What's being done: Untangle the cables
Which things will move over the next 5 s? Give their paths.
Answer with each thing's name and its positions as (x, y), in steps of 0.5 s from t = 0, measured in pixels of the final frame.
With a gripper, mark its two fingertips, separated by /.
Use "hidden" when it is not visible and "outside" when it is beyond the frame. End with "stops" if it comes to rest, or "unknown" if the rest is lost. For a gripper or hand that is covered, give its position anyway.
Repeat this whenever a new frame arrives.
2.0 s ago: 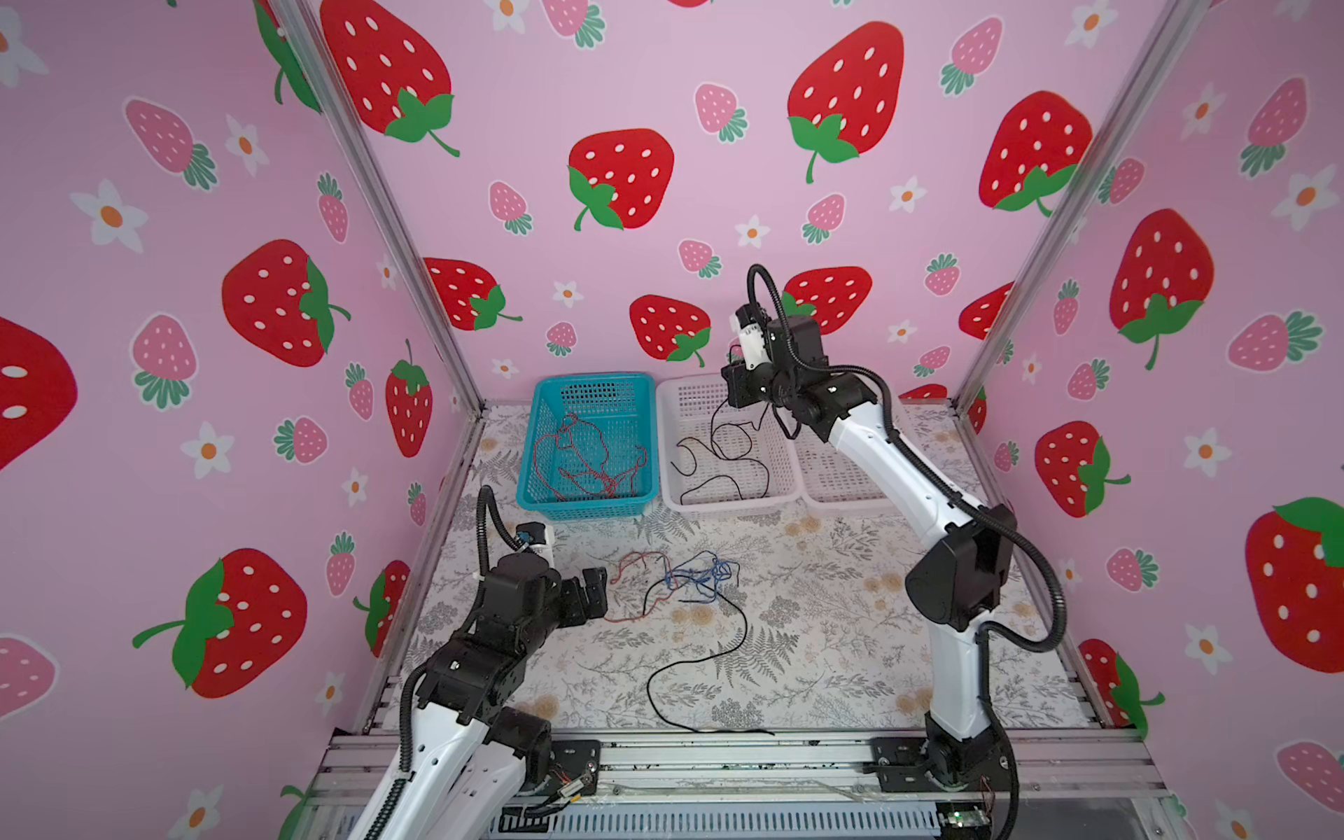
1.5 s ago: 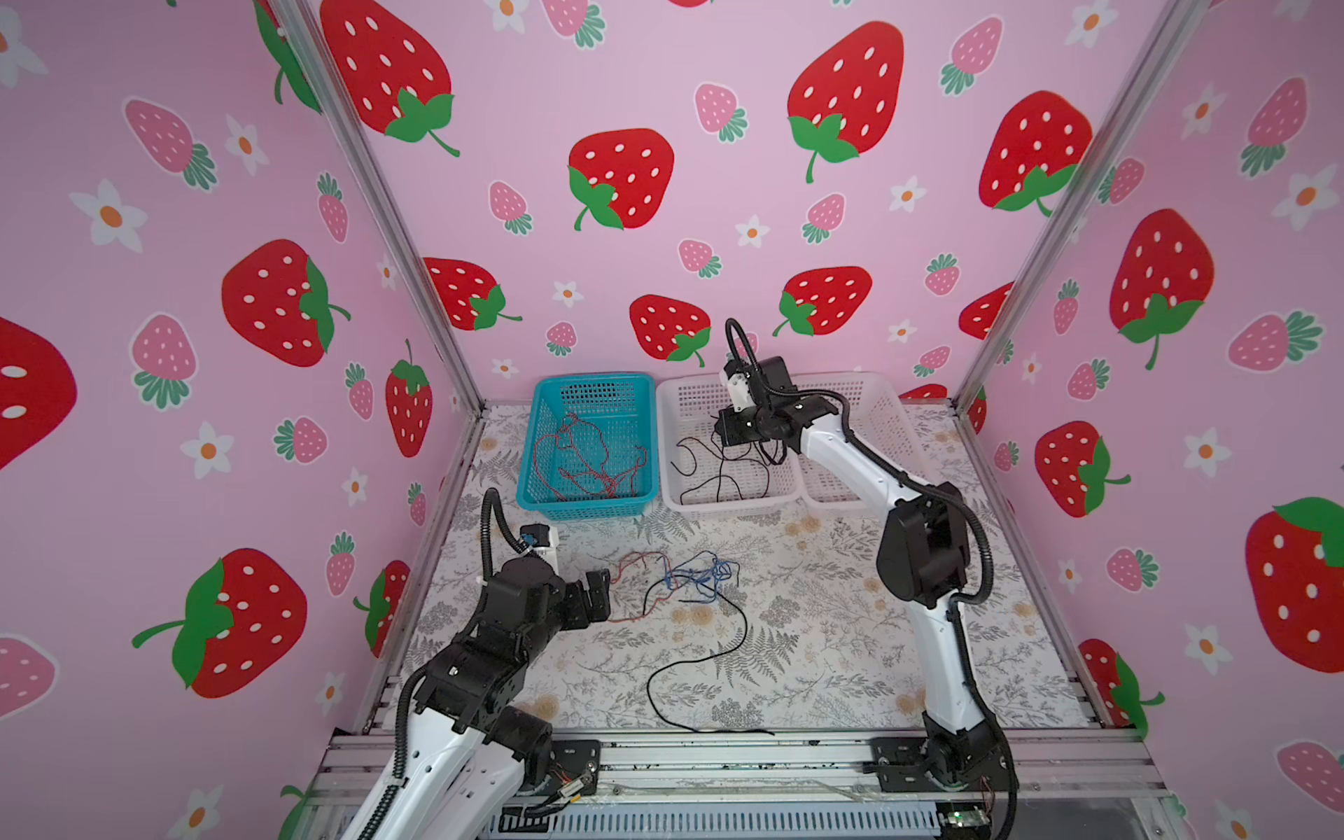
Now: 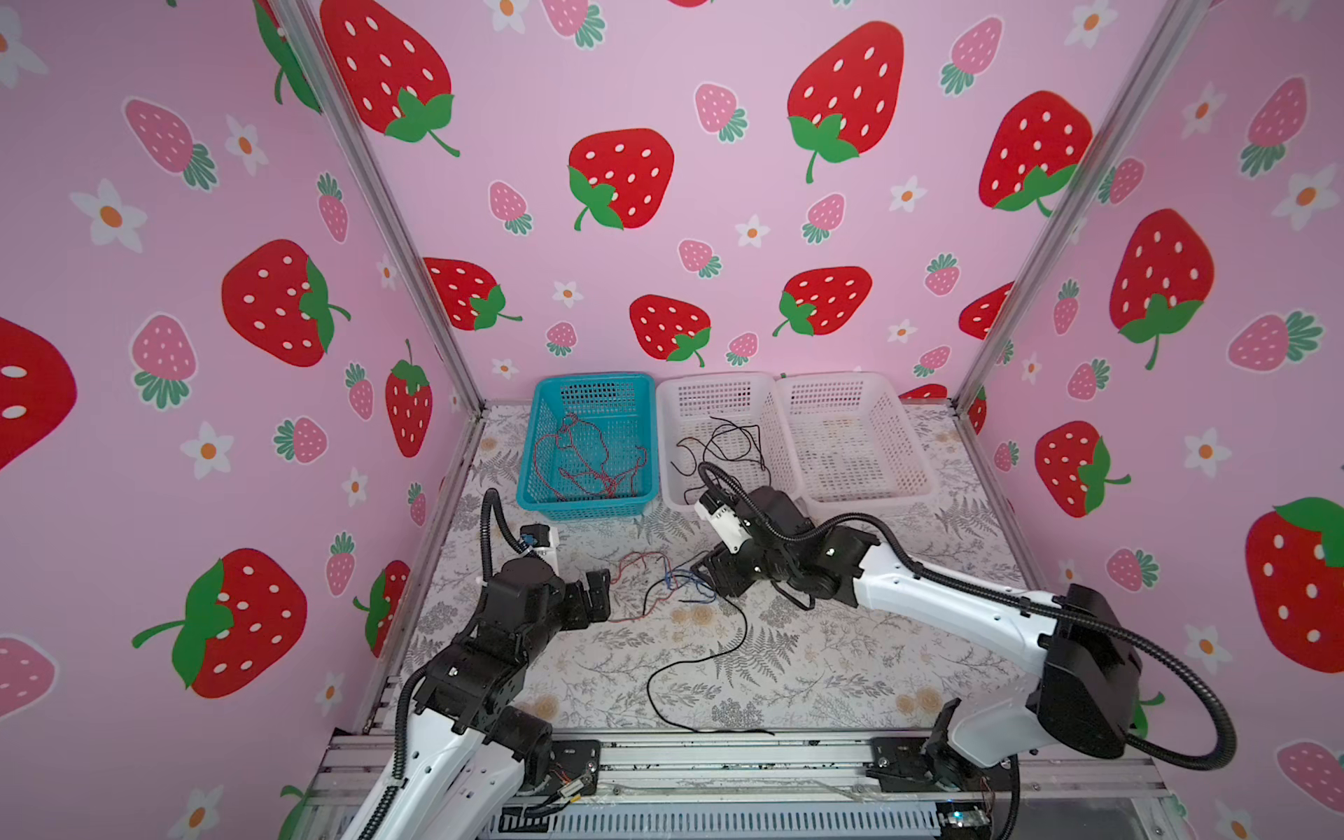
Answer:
blue cable: (691, 575) (687, 574) (683, 573) (673, 565) (667, 559) (666, 562) (666, 565) (666, 567) (672, 547) stops
robot's left gripper: (552, 580)/(608, 574) (554, 581)/(609, 575) (555, 581)/(610, 575) (560, 582)/(615, 577) (618, 585)/(654, 577) (641, 584)/(665, 578) (649, 578)/(662, 574) (647, 579)/(649, 578) (642, 559)/(644, 558) stops
robot's right gripper: (695, 566)/(717, 548) (721, 574)/(736, 564) (721, 565)/(724, 562) (720, 563)/(720, 563) (716, 560)/(717, 560) (712, 563)/(712, 562) (709, 569)/(709, 569) (709, 571)/(709, 571) (702, 579)/(716, 561) (715, 581)/(728, 559) (715, 583)/(722, 564)

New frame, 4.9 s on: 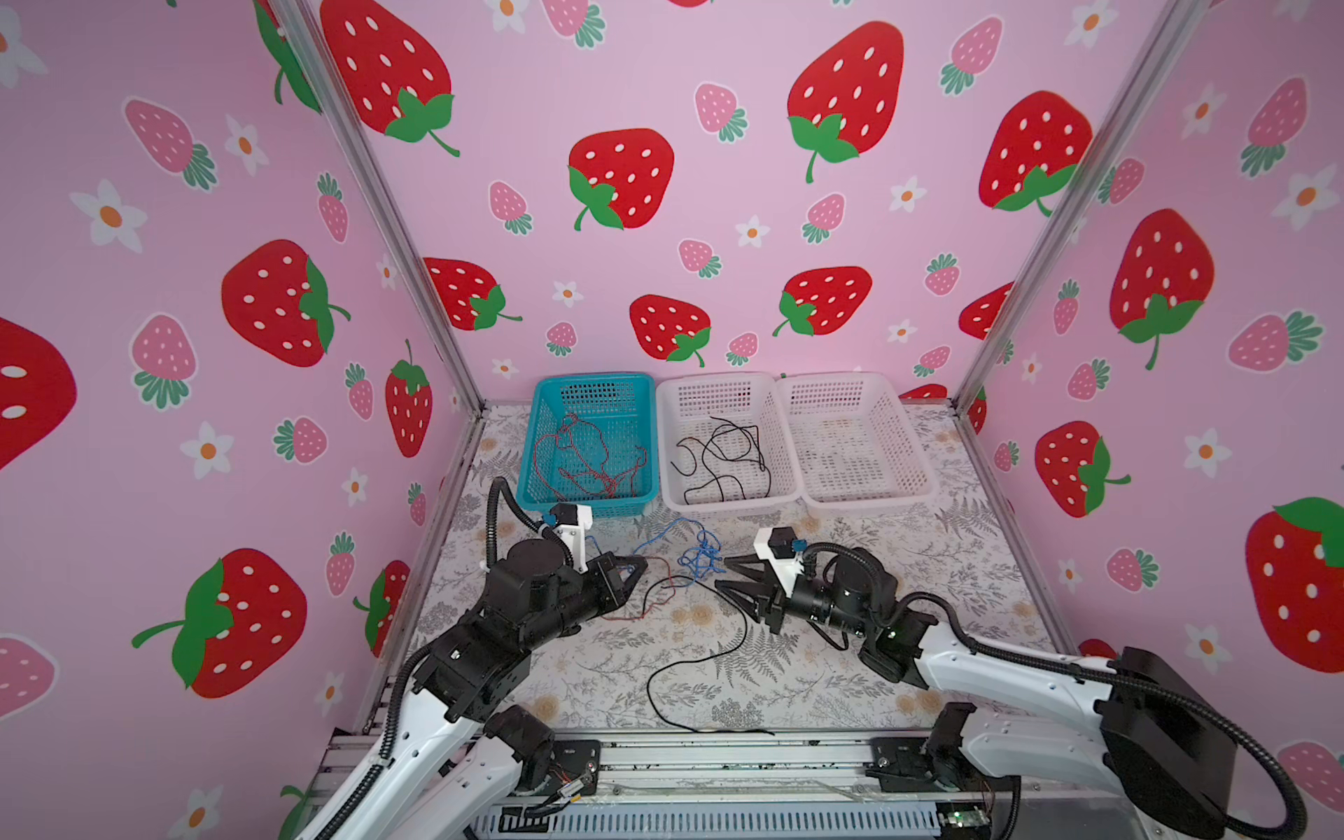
blue cable: (676, 542) (674, 542) (665, 540) (657, 531) (619, 533) (727, 478) (835, 423) (869, 435) (864, 449) (844, 457) (825, 454)
blue cable: (699, 556) (699, 556) (701, 564) (727, 582) (766, 586) (782, 581) (797, 576) stops
robot's left gripper: (644, 563)/(645, 562) (645, 563)/(646, 563) (630, 564)/(632, 564) (596, 553)/(597, 553) (583, 544)/(584, 544) (662, 465)/(664, 465) (781, 393)/(782, 393) (833, 420)/(835, 420) (843, 433)/(845, 433) (832, 431)/(846, 431) (832, 414)/(860, 414)
robot's right gripper: (715, 584)/(724, 563) (714, 576)/(716, 572) (720, 570)/(721, 569) (747, 594)/(748, 594) (777, 605)/(778, 604) (798, 601)/(799, 600) (806, 600)/(806, 599) stops

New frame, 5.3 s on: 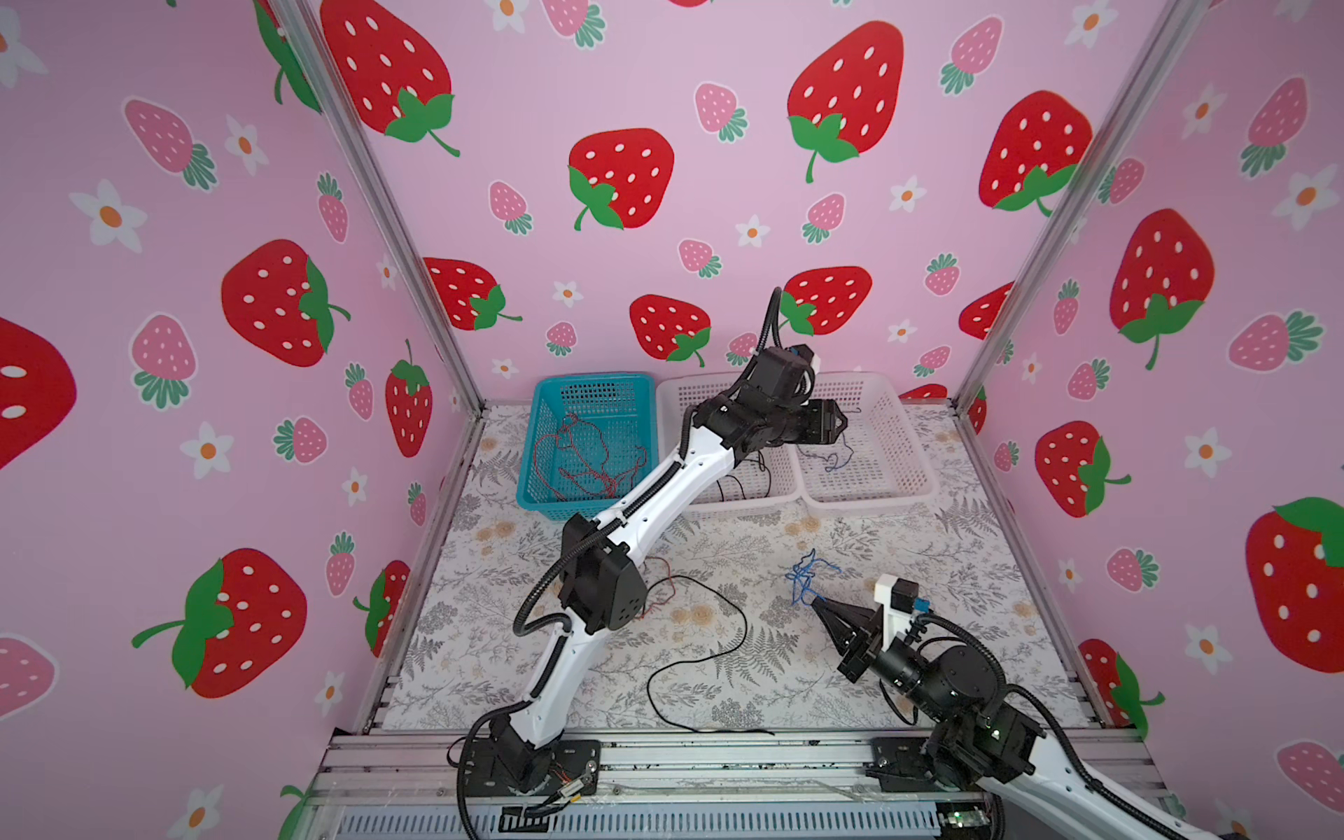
blue cable: (806, 575) (802, 575) (791, 576) (782, 580) (777, 582) (768, 586) (760, 586) (754, 588) (763, 591) (765, 596) (751, 596)
robot's left gripper: (820, 423)/(851, 423) (742, 500)/(775, 504) (713, 589)/(743, 596) (733, 611)/(756, 618) (747, 616)/(764, 621) (755, 619)/(772, 622) (757, 615)/(768, 618) (759, 613)/(761, 613) (751, 617)/(752, 617) (717, 628)/(718, 628) (714, 637)/(716, 637)
robot's right gripper: (815, 601)/(815, 600) (808, 603)/(809, 602) (801, 598)/(802, 597) (793, 603)/(794, 602) (790, 603)/(791, 602) (782, 609)/(783, 608) (775, 613)/(775, 612) (772, 615)/(773, 614) (787, 610)/(787, 610) (797, 606)/(798, 606) (777, 605)/(778, 605)

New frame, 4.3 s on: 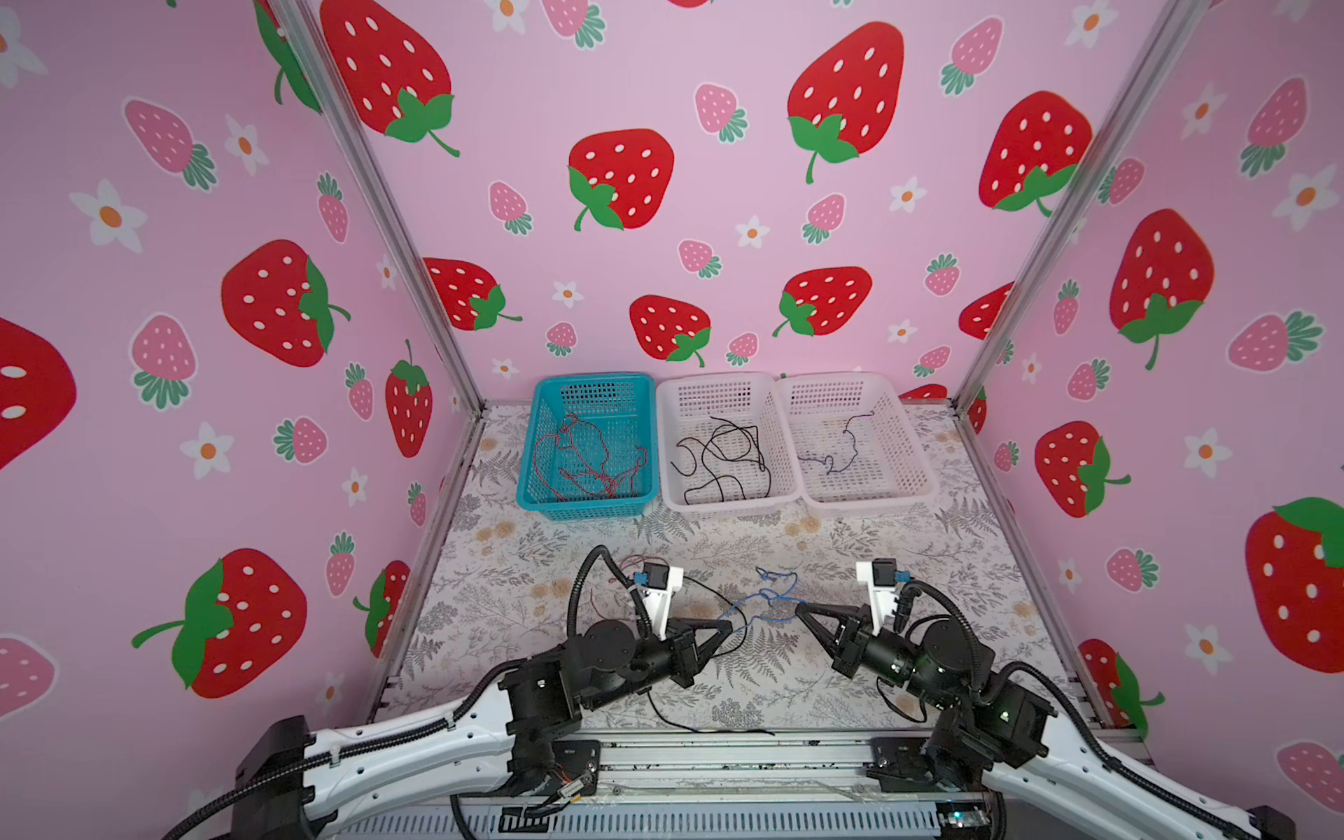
blue cable: (771, 596) (757, 596) (743, 596) (729, 599) (725, 609) (723, 614) (724, 619) (723, 623) (725, 634) (729, 642) (733, 646)
robot's left gripper: (727, 624)/(728, 624) (714, 633)/(715, 633) (720, 638)/(722, 639) (712, 644)/(714, 644) (713, 650)/(715, 650) (720, 646)/(722, 646) (721, 642)/(723, 642) (706, 643)/(707, 643) (708, 660)/(709, 660) (710, 667)/(711, 667) (714, 671)/(716, 671)
robot's right gripper: (800, 604)/(800, 604) (786, 608)/(787, 607) (770, 604)/(770, 604) (751, 611)/(752, 611) (730, 633)/(731, 632) (728, 637)/(728, 636) (743, 646)/(743, 645) (758, 641)/(764, 620) (737, 629)/(748, 609) (731, 609)/(733, 606) (718, 621)/(719, 619)

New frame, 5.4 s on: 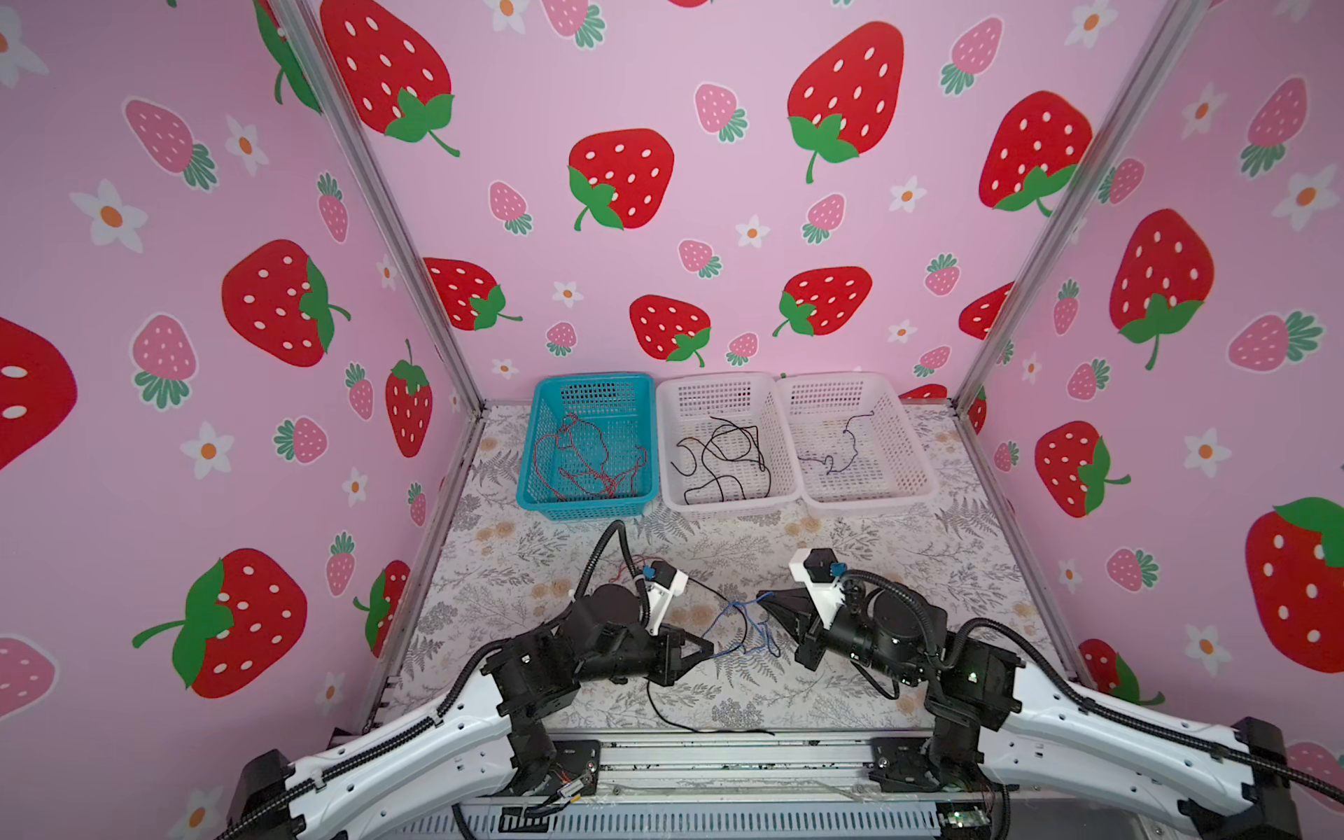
blue cable: (748, 632) (778, 616) (822, 540) (868, 465) (862, 450) (841, 460) stops
robot's left gripper: (709, 648)/(710, 649) (682, 641)/(684, 641) (660, 592)/(688, 599) (560, 571)/(619, 586) (544, 572)/(605, 582) (536, 570)/(598, 579) (555, 574)/(615, 579) (581, 614)/(623, 597) (587, 624)/(618, 604) (596, 616)/(614, 602) (601, 616)/(608, 611)
robot's right gripper: (760, 594)/(761, 593) (821, 586)/(823, 585) (857, 526)/(859, 526) (922, 448)/(924, 448) (909, 437)/(910, 438) (883, 420)/(903, 433) (837, 450)/(869, 460) (798, 536)/(829, 530) (766, 569)/(793, 554) (756, 581)/(782, 562) (752, 584)/(779, 564)

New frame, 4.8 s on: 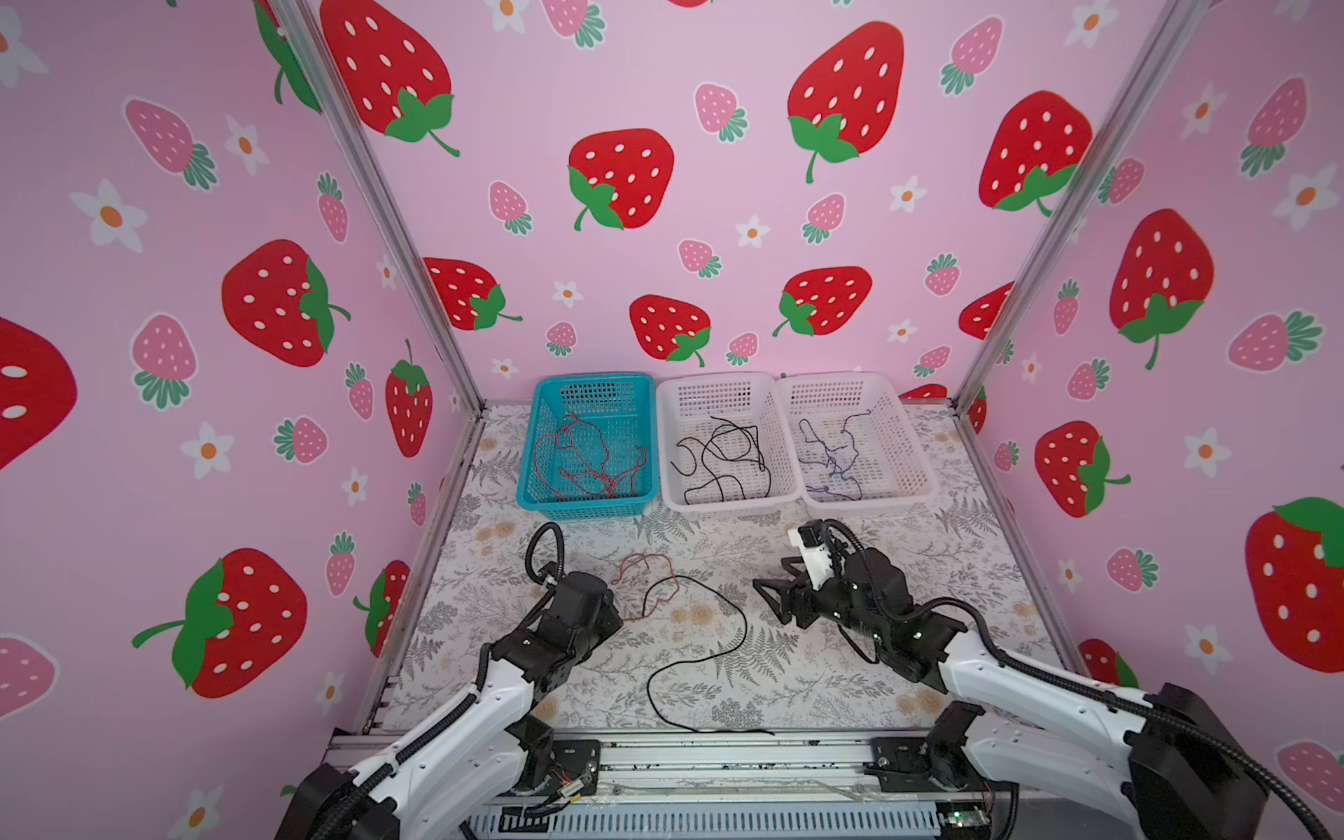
red cable: (634, 586) (634, 583) (634, 580) (640, 537) (603, 460) (595, 457) stops
robot's left gripper: (602, 614)/(610, 608) (602, 616)/(606, 613) (602, 603)/(603, 602) (595, 559)/(597, 558) (562, 477)/(564, 476) (560, 469)/(562, 468) (550, 473)/(569, 465) (513, 502)/(554, 480) (509, 574)/(553, 553) stops
robot's right gripper: (753, 584)/(780, 564) (751, 586)/(777, 566) (745, 595)/(771, 574) (737, 609)/(761, 589) (735, 609)/(759, 589) (725, 616)/(749, 595) (729, 619)/(753, 598) (735, 624)/(755, 607) (742, 621)/(751, 614) (741, 618)/(742, 618) (738, 597)/(738, 597)

